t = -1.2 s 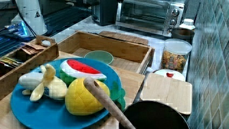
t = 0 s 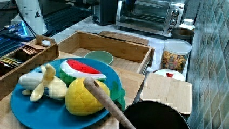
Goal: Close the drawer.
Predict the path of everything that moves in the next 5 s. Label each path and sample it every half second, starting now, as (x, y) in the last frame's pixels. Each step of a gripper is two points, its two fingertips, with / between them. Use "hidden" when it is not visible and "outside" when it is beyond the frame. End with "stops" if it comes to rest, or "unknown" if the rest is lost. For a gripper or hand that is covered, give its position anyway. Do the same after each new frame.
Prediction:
wooden drawer with black handle: (105, 55) (105, 55) (105, 55) (105, 55) (105, 55) (104, 57) (96, 65) (89, 73) (82, 82) (79, 86) (79, 86)
robot gripper: (131, 12)/(128, 12) (131, 17)/(128, 16) (129, 23)/(127, 23) (125, 32)/(122, 31) (120, 41)/(118, 40) (117, 42)/(114, 42) (109, 49)/(106, 48) (102, 55)/(99, 54) (96, 61)/(93, 60) (95, 64)/(92, 63) (96, 64)/(93, 63)

